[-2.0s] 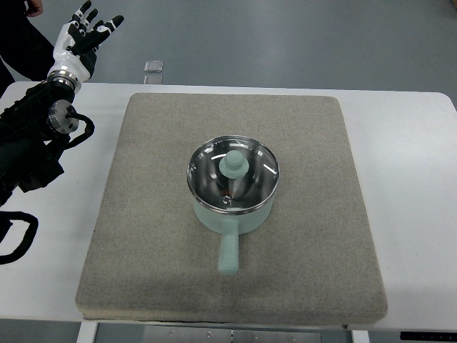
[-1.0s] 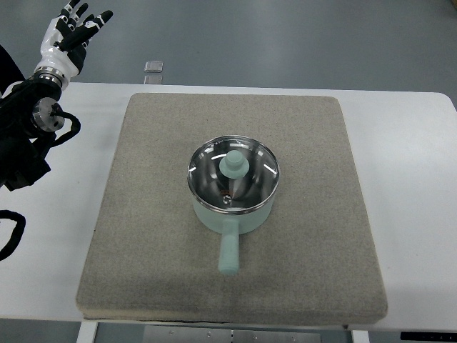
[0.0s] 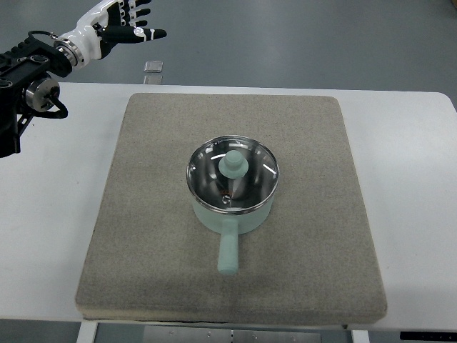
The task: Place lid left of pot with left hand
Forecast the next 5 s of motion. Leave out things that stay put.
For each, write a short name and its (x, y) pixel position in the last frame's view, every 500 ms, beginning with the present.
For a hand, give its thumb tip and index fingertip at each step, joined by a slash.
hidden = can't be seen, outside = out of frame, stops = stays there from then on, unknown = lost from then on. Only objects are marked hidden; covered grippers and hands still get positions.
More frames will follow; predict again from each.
white and black robot hand: (166, 34)/(151, 1) (188, 84)/(210, 27) (205, 141)/(262, 99) (201, 151)/(265, 125) (196, 161)/(266, 152) (195, 170)/(263, 163) (201, 171)/(269, 164) (208, 167)/(276, 159) (215, 166)/(282, 156) (215, 168)/(282, 160) (216, 169)/(284, 161)

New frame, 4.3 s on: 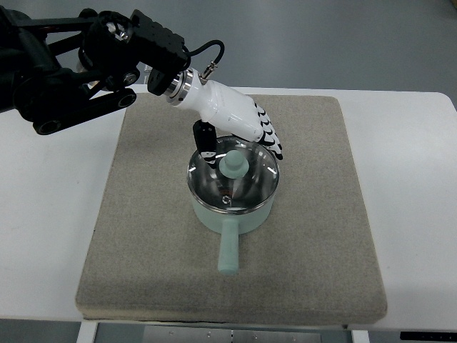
glass lid with mint green knob: (233, 173) (233, 173) (233, 173) (233, 173) (233, 173) (233, 173) (233, 173) (234, 173) (235, 172) (238, 168) (230, 151)
white and black robot hand: (214, 168)/(281, 159) (216, 169)/(283, 161) (216, 169)/(286, 159) (216, 167)/(285, 156) (218, 166)/(280, 158) (220, 166)/(275, 159) (222, 165)/(266, 162) (224, 166)/(253, 165) (227, 164)/(249, 163) (230, 160)/(251, 160) (222, 143)/(243, 141)

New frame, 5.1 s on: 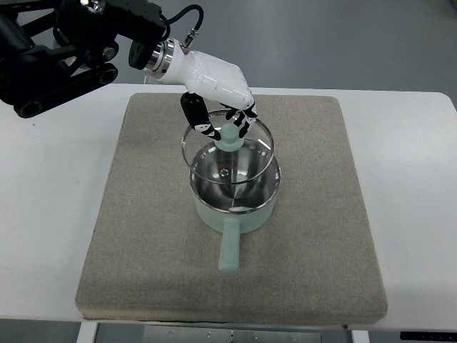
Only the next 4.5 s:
glass lid with mint green knob: (228, 147) (167, 120) (121, 103) (134, 124) (144, 142) (149, 146) (158, 143) (162, 141) stops
white and black robot hand: (219, 139)/(241, 136) (158, 112)/(177, 106) (112, 96)/(130, 86) (125, 118)/(141, 109) (137, 137)/(152, 127) (142, 141)/(156, 132) (145, 138)/(167, 121) (150, 119)/(179, 82) (133, 43)/(113, 0) (124, 33)/(97, 2)

